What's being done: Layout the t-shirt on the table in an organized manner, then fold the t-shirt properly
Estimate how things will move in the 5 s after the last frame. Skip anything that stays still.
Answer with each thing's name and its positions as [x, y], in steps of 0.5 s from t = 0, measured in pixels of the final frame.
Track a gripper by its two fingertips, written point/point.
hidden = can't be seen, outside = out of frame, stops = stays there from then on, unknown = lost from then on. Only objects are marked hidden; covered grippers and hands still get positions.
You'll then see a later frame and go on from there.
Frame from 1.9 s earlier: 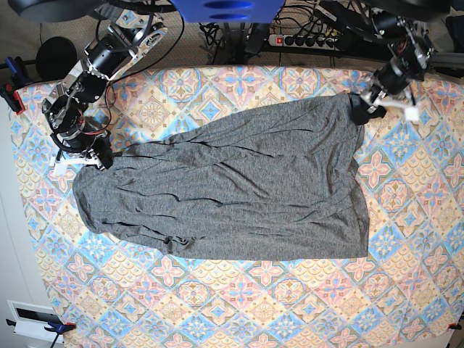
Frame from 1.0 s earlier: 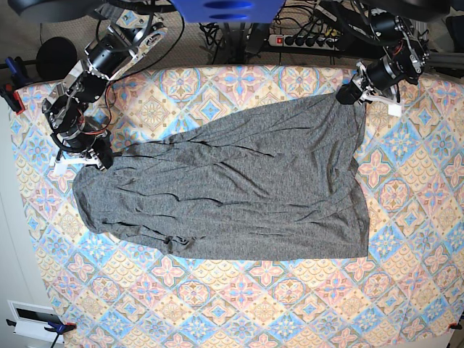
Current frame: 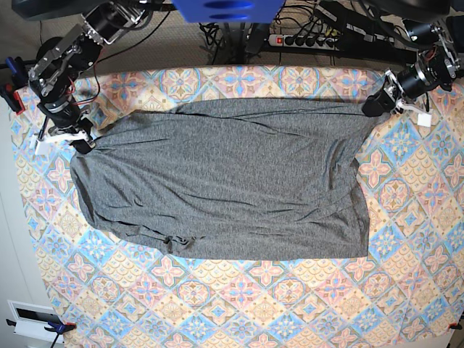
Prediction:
grey t-shirt: [230, 178] [233, 187] [235, 192] stops
robot's left gripper: [368, 115]/[367, 116] [369, 141]/[369, 141] [365, 145]/[365, 146] [371, 144]/[371, 147] [372, 138]/[373, 155] [377, 129]/[377, 146] [376, 126]/[377, 143] [376, 123]/[377, 140] [375, 119]/[375, 135] [377, 112]/[375, 127] [370, 123]/[368, 139]
robot's right gripper: [91, 146]/[91, 146] [98, 174]/[97, 174] [116, 168]/[116, 168] [109, 168]/[109, 167] [102, 170]/[91, 162] [110, 174]/[105, 161] [104, 171]/[103, 157] [98, 168]/[96, 159] [98, 162]/[98, 161] stops

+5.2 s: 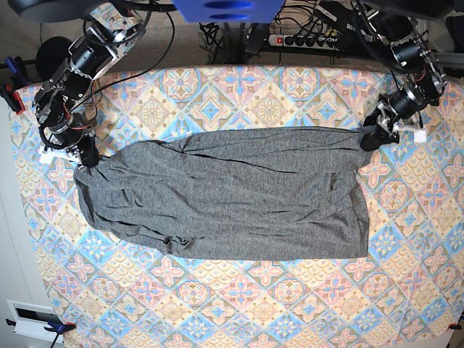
grey t-shirt: [236, 193] [236, 193] [236, 193] [236, 193] [236, 178] [239, 170] [239, 165] [240, 161] [240, 159] stops
robot's left gripper: [363, 131]/[360, 147] [350, 148]/[346, 163] [352, 156]/[352, 157] [357, 145]/[357, 147] [373, 119]/[373, 121] [381, 100]/[381, 102] [381, 96]/[381, 98] [387, 90]/[386, 91] [386, 89]/[386, 91] [399, 87]/[396, 102] [396, 63]/[392, 78]
robot's right gripper: [98, 161]/[98, 161] [98, 161]/[98, 161] [99, 161]/[98, 161] [94, 166]/[93, 166] [87, 135]/[86, 135] [82, 124]/[82, 123] [83, 121]/[83, 120] [78, 117]/[78, 117] [77, 114]/[77, 113] [76, 119]/[72, 106] [77, 115]/[72, 102]

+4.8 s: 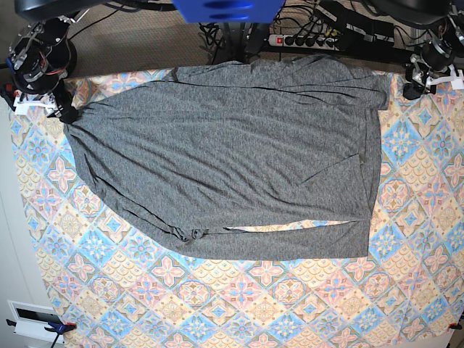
robot's left gripper: [410, 81]/[408, 96] [394, 40]/[382, 52] [367, 46]/[340, 50] [376, 56]/[354, 54] [378, 59]/[356, 49] [353, 48]/[339, 35] [350, 62]/[345, 47] [341, 64]/[338, 50] [344, 81]/[341, 68] [353, 82]/[349, 68] [335, 71]/[333, 60]
robot's right gripper: [77, 117]/[73, 104] [74, 117]/[69, 104] [74, 118]/[69, 105] [79, 116]/[74, 103] [78, 116]/[73, 103] [78, 116]/[73, 103] [79, 120]/[75, 106] [80, 120]/[76, 107] [83, 120]/[79, 106] stops

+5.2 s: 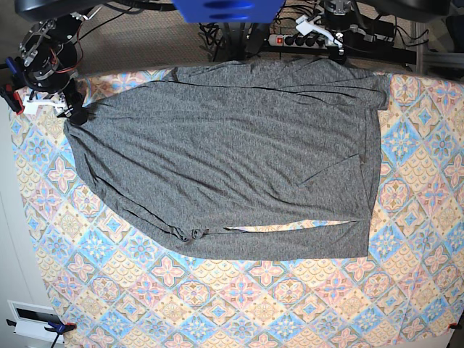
robot's left gripper: [335, 67]/[334, 60] [301, 26]/[301, 25] [298, 14]/[297, 13] [328, 36]/[327, 35] outside [346, 35]/[340, 35] [390, 56]/[381, 61] [390, 98]/[382, 104] outside [451, 142]/[454, 150] [368, 86]/[366, 93]
robot's right gripper: [86, 119]/[83, 106] [86, 119]/[82, 105] [86, 119]/[83, 105] [87, 119]/[84, 105] [87, 119]/[83, 106] [88, 118]/[84, 105] [100, 123]/[95, 110] [101, 123]/[96, 110] [118, 131]/[111, 119] [122, 133]/[115, 121] [125, 131]/[117, 121]

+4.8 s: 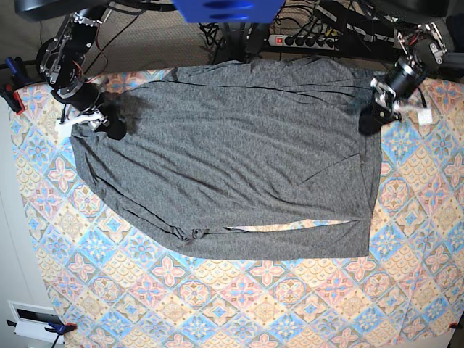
robot's left gripper: [367, 128]/[367, 134] [401, 47]/[396, 50] outside/[373, 1] [347, 17]/[343, 22] [363, 18]/[359, 23] [374, 47]/[367, 50] [368, 56]/[360, 58] [357, 54]/[353, 55] [361, 60]/[355, 60] [339, 59]/[327, 56] [341, 58]/[329, 54]
robot's right gripper: [125, 131]/[117, 121] [126, 130]/[118, 120] [126, 130]/[118, 120] [128, 130]/[119, 121] [128, 130]/[119, 122] [137, 131]/[127, 123] [137, 131]/[127, 123] [137, 131]/[127, 123] [137, 128]/[126, 120] [137, 128]/[126, 120] [136, 136]/[126, 128]

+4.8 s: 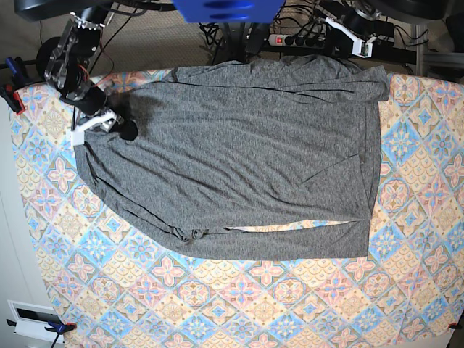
robot's left gripper: [340, 60]/[328, 56] [342, 58]/[329, 55] [341, 67]/[340, 67] [322, 58]/[321, 57] [343, 70]/[343, 70] [344, 87]/[344, 87] [352, 103]/[352, 104] [371, 102]/[371, 102] [376, 94]/[370, 99] [408, 51]/[400, 53] [398, 109]/[387, 101]

